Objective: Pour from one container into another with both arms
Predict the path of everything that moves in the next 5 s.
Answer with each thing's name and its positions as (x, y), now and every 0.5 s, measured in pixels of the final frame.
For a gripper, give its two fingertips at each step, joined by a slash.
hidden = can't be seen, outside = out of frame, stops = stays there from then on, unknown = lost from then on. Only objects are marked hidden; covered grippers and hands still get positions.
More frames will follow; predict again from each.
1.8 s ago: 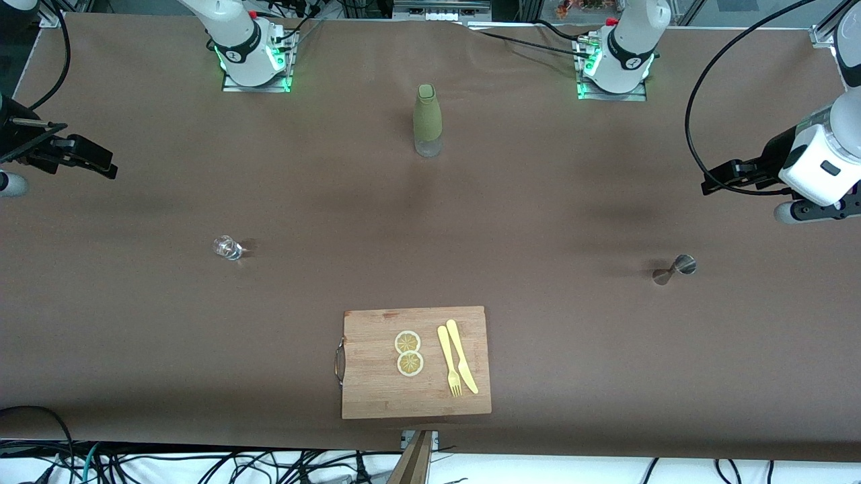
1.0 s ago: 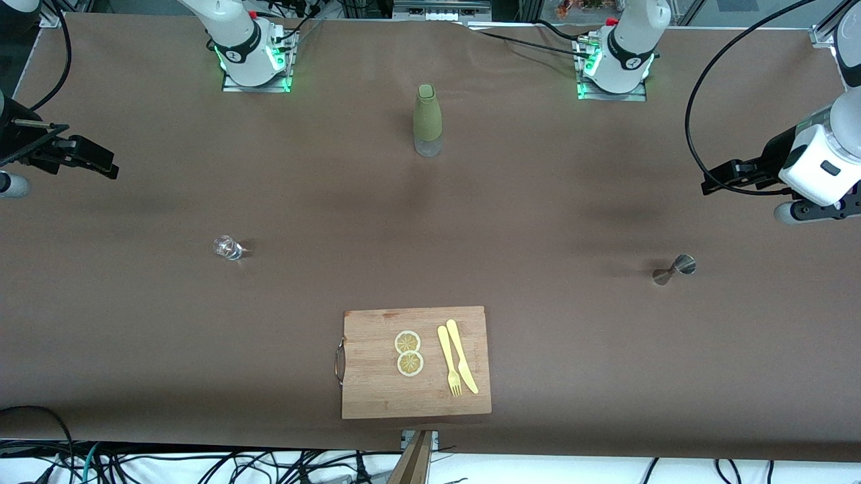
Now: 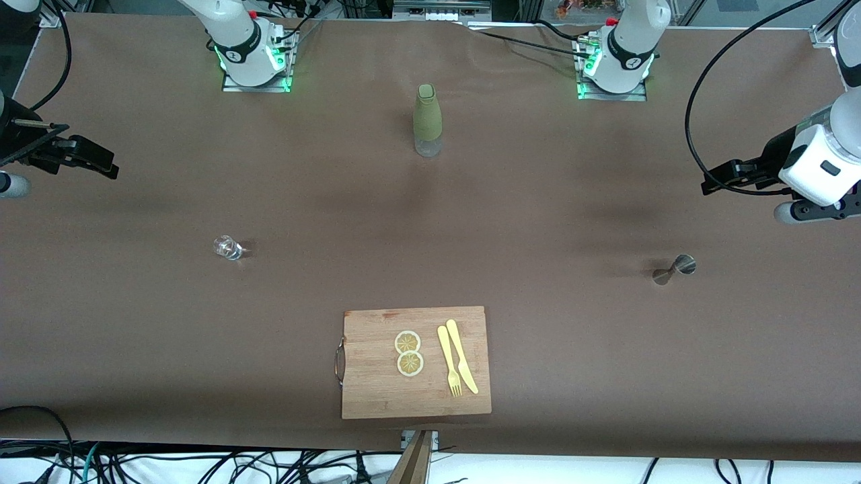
robot's left gripper: (705, 189)/(754, 183) (705, 189)/(754, 183) (705, 189)/(754, 183) (705, 189)/(754, 183) (709, 189)/(757, 184) (760, 187)/(812, 186) (814, 178)/outside (852, 170)/outside (830, 179)/outside (803, 201)/(827, 236) (756, 222)/(768, 258)
robot's right gripper: (59, 169)/(113, 174) (59, 169)/(113, 174) (59, 169)/(113, 174) (59, 169)/(113, 174) (59, 169)/(113, 174) (59, 169)/(113, 174) (66, 173)/(119, 178) (95, 200)/(144, 194) (110, 230)/(143, 204) (133, 248)/(147, 214) (166, 261)/(170, 224)

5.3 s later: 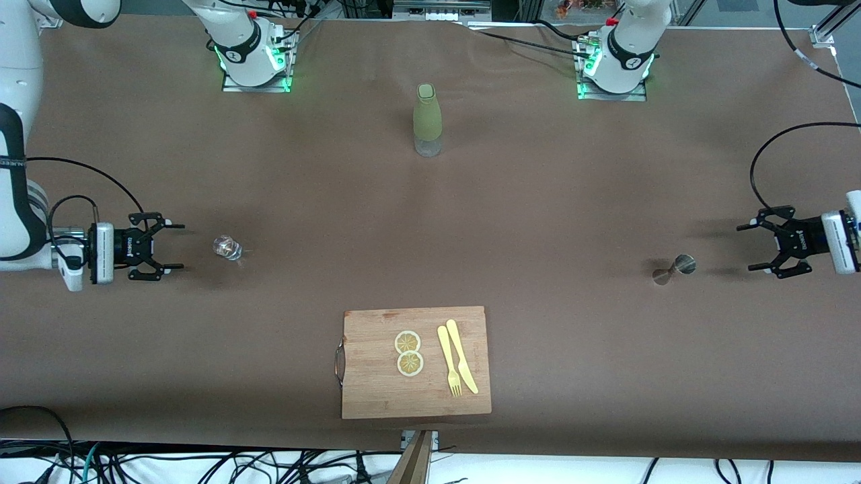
small clear glass: (230, 249) (230, 249) (230, 249) (230, 249) (230, 249) (232, 249) (237, 251) (248, 253) (268, 256) (289, 259) (322, 260)
metal jigger: (674, 270) (674, 270) (674, 270) (674, 270) (674, 270) (670, 270) (661, 271) (642, 272) (603, 273) (563, 275) (529, 271)
robot's left gripper: (737, 232)/(748, 268) (701, 250)/(712, 285) (675, 257)/(685, 292) (664, 258)/(675, 291) (655, 261)/(665, 292) (649, 272)/(651, 279) (645, 274)/(646, 278) (621, 272)/(621, 276) (583, 274)/(584, 277) (540, 278)/(541, 281) (502, 270)/(503, 274)
robot's right gripper: (183, 264)/(184, 227) (207, 268)/(206, 232) (220, 266)/(218, 231) (230, 265)/(227, 231) (236, 264)/(232, 231) (239, 258)/(237, 237) (244, 256)/(242, 239) (256, 261)/(253, 243) (273, 264)/(269, 245) (297, 271)/(293, 251) (332, 268)/(328, 248)

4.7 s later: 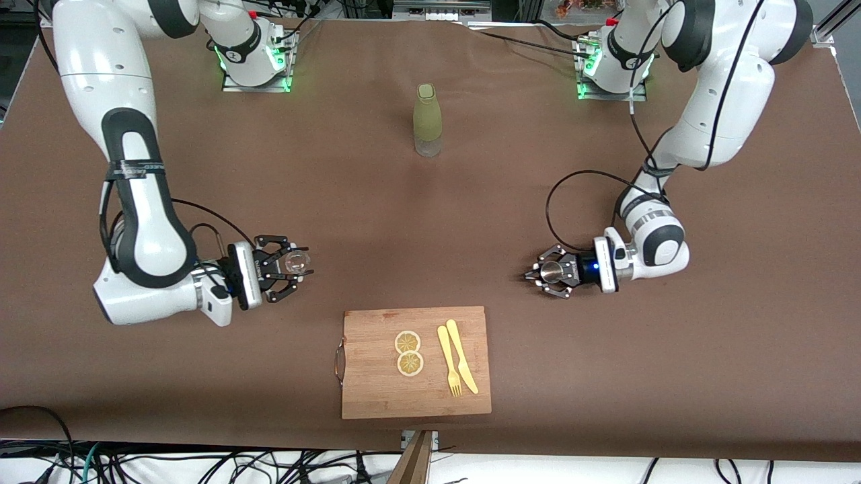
small clear glass: (299, 261) (342, 260) (386, 258) (408, 255) (429, 253) (443, 250) (449, 247) hidden hidden hidden hidden
metal jigger: (545, 276) (516, 267) (486, 259) (474, 257) (463, 255) (458, 254) stops
robot's left gripper: (522, 276)/(523, 280) (486, 264)/(486, 268) (463, 262)/(464, 266) (452, 265)/(454, 268) (444, 264)/(445, 267) (438, 263)/(439, 266) stops
robot's right gripper: (311, 269)/(307, 249) (350, 269)/(347, 248) (388, 268)/(387, 248) (412, 265)/(414, 244) (427, 262)/(430, 242) (432, 259)/(435, 238) stops

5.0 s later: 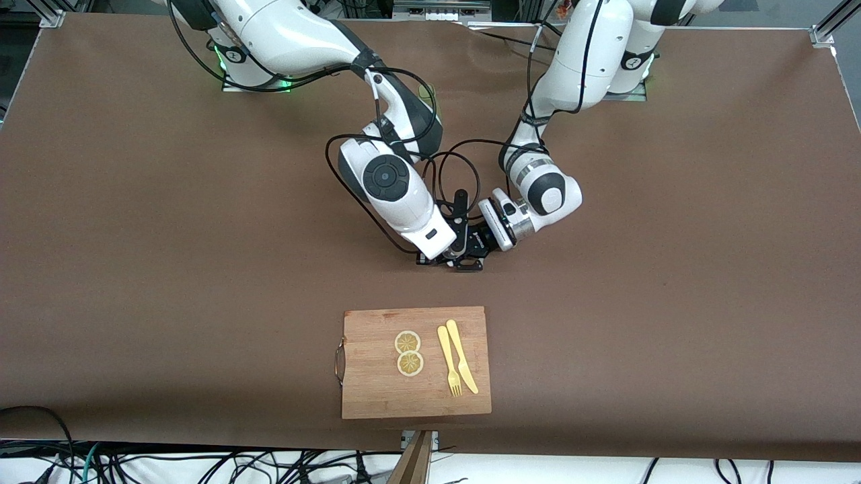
small clear glass: hidden hidden (407, 260) (343, 261) (307, 254) (271, 247) (247, 244) (240, 248) stops
metal jigger: (456, 253) (457, 254) (467, 266) (508, 285) (550, 275) (592, 264) (631, 254) (653, 249) (670, 249) stops
robot's left gripper: (434, 263)/(436, 266) (435, 263)/(436, 266) (450, 278)/(452, 281) (488, 297)/(490, 301) (525, 290)/(526, 294) (569, 275)/(570, 278) (609, 256)/(609, 259) (630, 251)/(631, 254) (647, 255)/(648, 259) stops
robot's right gripper: (434, 255)/(436, 236) (432, 260)/(436, 240) (406, 273)/(410, 252) (351, 273)/(353, 250) (298, 259)/(297, 237) (270, 249)/(268, 229) (257, 251)/(257, 232) (249, 257)/(250, 239) (246, 262)/(247, 237) (222, 261)/(221, 227) (170, 256)/(175, 217)

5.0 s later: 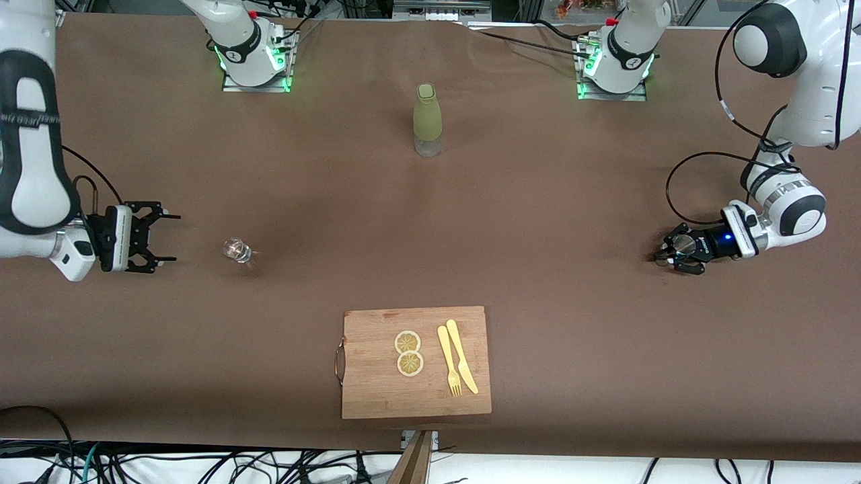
robot's left gripper: (653, 257)/(654, 260) (651, 256)/(652, 259) (651, 250)/(656, 264) (658, 241)/(670, 274) (682, 237)/(693, 270) (726, 234)/(732, 270) (758, 222)/(762, 262) (741, 209)/(751, 250) (706, 204)/(729, 239) (699, 200)/(737, 225) (701, 188)/(751, 202)
robot's right gripper: (174, 257)/(177, 219) (172, 244)/(196, 207) (168, 213)/(215, 197) (71, 158)/(126, 158) (60, 167)/(114, 169) stops

